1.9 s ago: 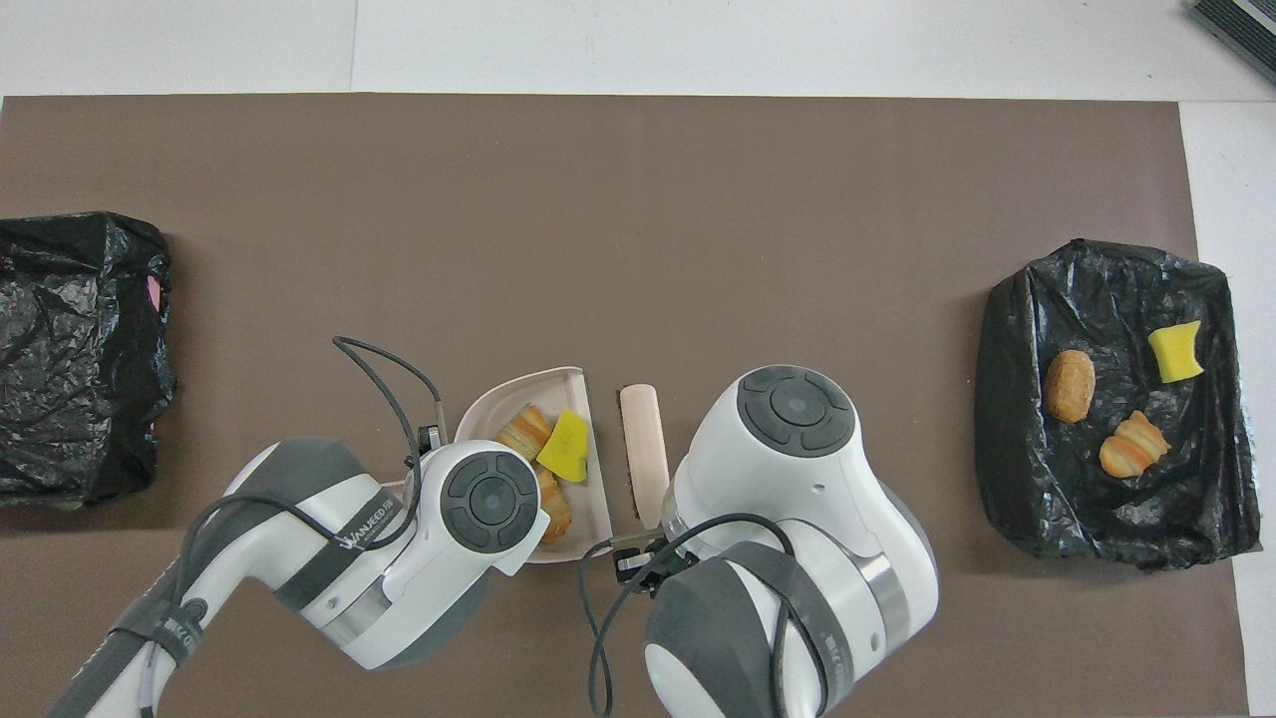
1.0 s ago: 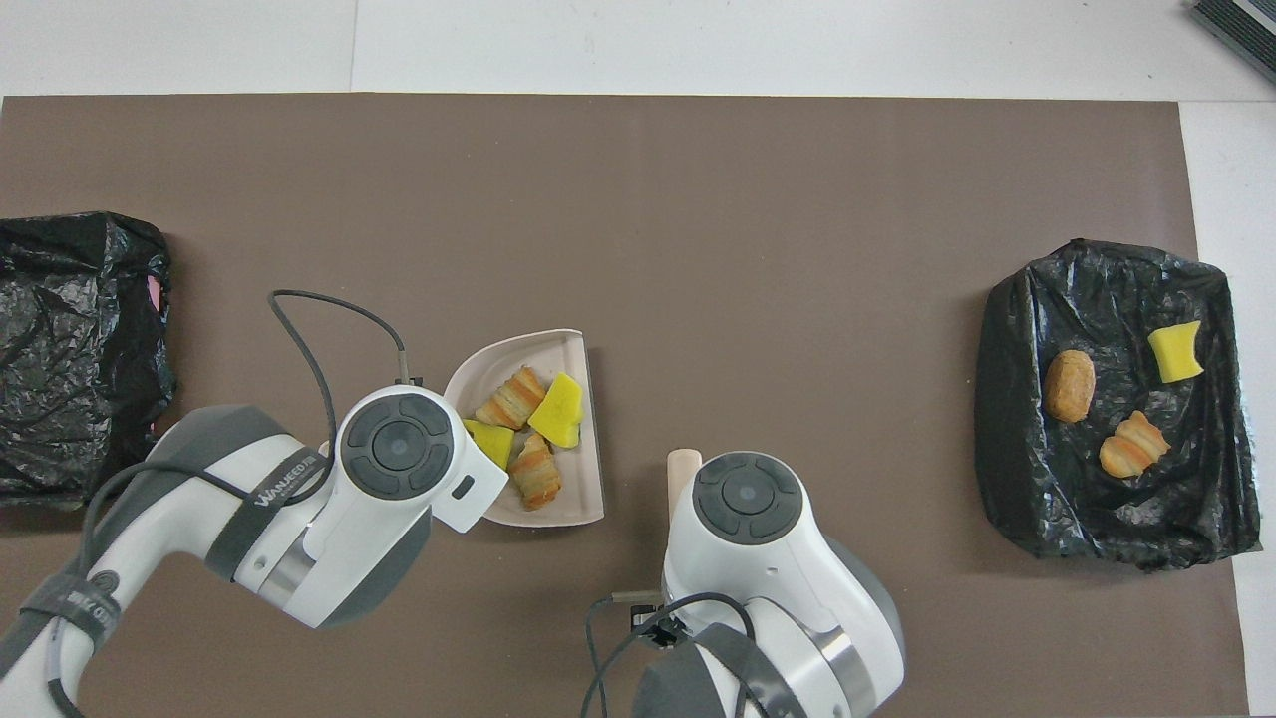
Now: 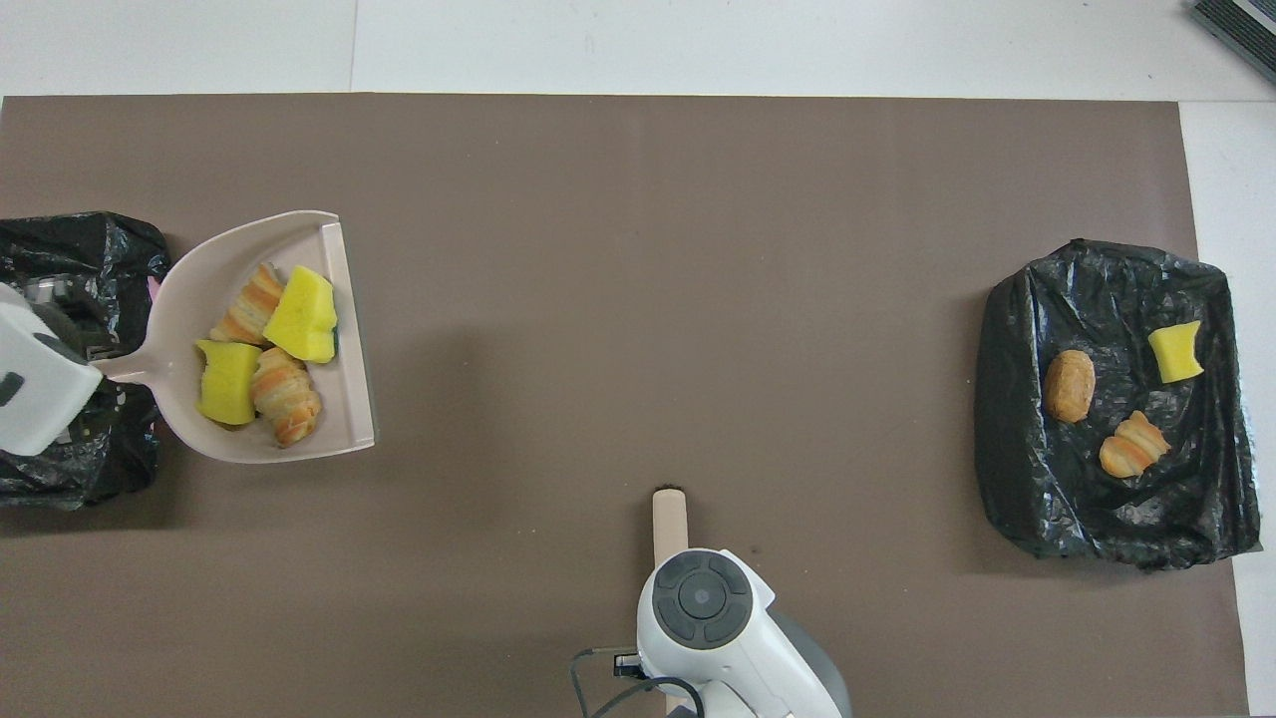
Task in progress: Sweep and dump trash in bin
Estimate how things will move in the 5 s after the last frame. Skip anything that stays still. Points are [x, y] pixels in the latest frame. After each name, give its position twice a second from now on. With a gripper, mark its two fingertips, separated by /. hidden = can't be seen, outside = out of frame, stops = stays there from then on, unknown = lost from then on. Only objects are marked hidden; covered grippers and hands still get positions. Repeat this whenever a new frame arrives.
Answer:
beige dustpan: [241, 341] [92, 327] [21, 334] hidden [8, 327] [8, 309] hidden hidden hidden [30, 335] [76, 338]
striped croissant: [249, 305] [74, 294] hidden hidden hidden hidden [13, 291] [9, 294] [6, 295] hidden hidden
striped croissant: [285, 395] [123, 384] hidden hidden hidden hidden hidden hidden hidden hidden hidden
yellow sponge piece: [303, 315] [131, 299] hidden hidden hidden [12, 325] [20, 335] [21, 332] [22, 329] hidden hidden
yellow sponge piece: [227, 381] [62, 376] hidden hidden hidden hidden [7, 390] [17, 384] [24, 379] hidden [24, 379]
robot's left gripper: [127, 386]/[122, 354] outside outside outside outside outside outside outside outside outside outside
robot's right gripper: [687, 673]/[666, 673] [691, 668]/[666, 669] [720, 618]/[644, 619] [769, 501]/[692, 500] [850, 420]/[767, 417] [951, 373]/[855, 369] [1047, 369]/[937, 362] [1144, 365]/[1025, 359] [1241, 365]/[1131, 343] [1214, 363]/[1104, 345] [1259, 371]/[1150, 346]

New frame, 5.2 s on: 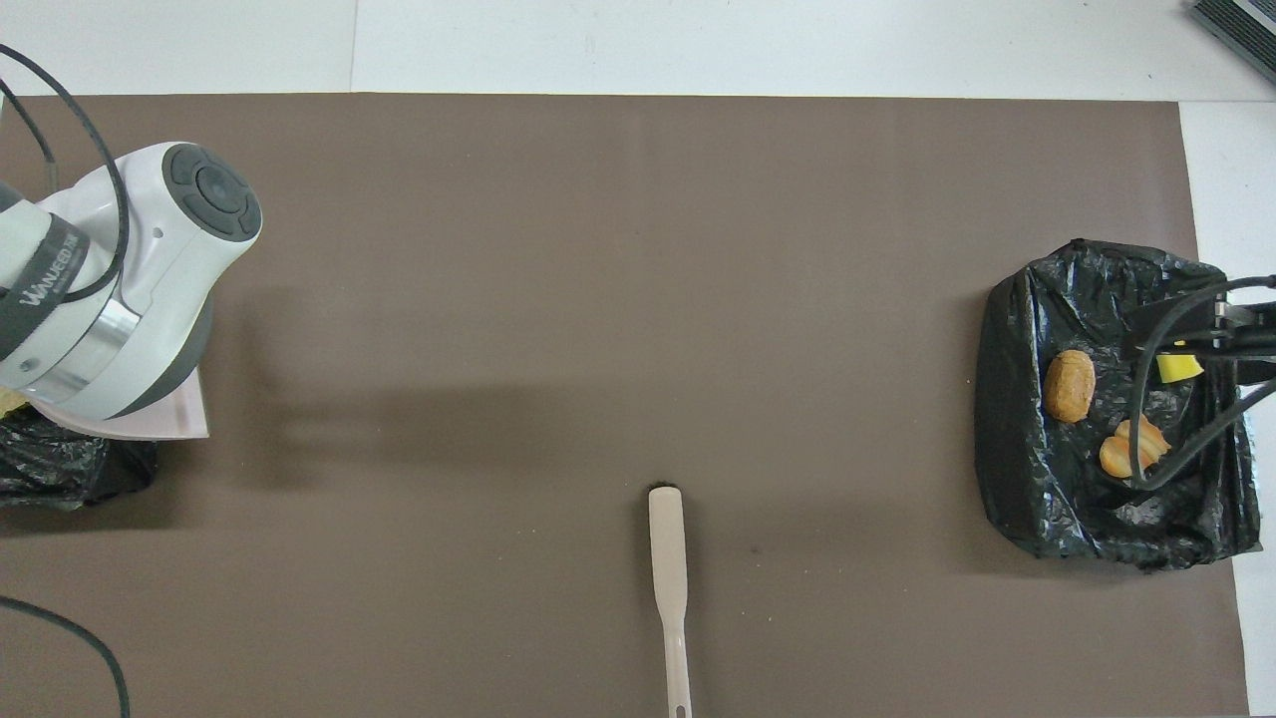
beige dustpan: [102, 339] [289, 345] [448, 342] [506, 329] [566, 295] [596, 267] [622, 244] [641, 255] [644, 264] [644, 274] [644, 275]
robot's left gripper: [68, 356]/[65, 325] [231, 359]/[229, 331] [344, 384]/[335, 357] [435, 382]/[418, 360] [520, 361]/[495, 349] [591, 329]/[564, 326] [643, 325]/[618, 327] [657, 337]/[632, 339] [661, 336]/[634, 338] [684, 324]/[615, 328] [666, 306]/[588, 305]
robot's right gripper: [1261, 374]/[1152, 348] [1253, 376]/[1144, 352] [1253, 376]/[1144, 352] [1240, 375]/[1131, 353] [1241, 361]/[1132, 349] stops

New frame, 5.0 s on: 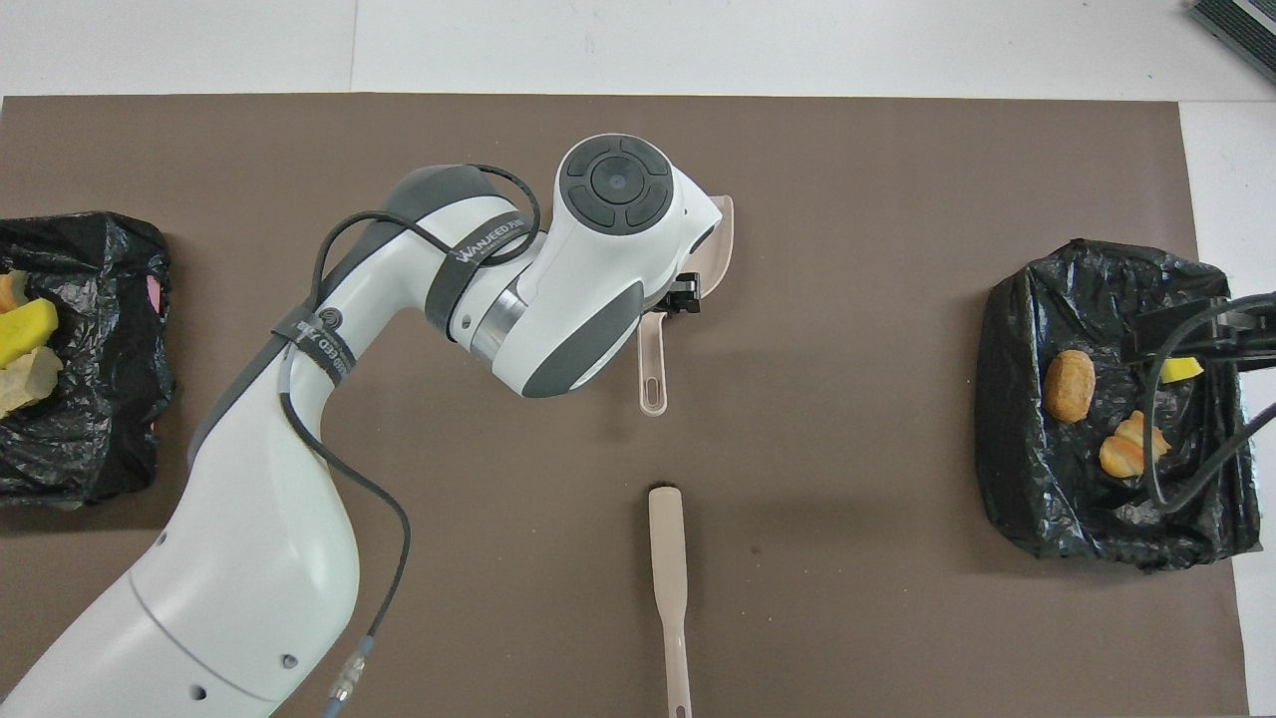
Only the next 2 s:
robot's left gripper: [659, 305]/[580, 303] [539, 311]/[453, 306] [367, 305]/[267, 295] [226, 331]/[113, 317] [133, 338]/[13, 322]

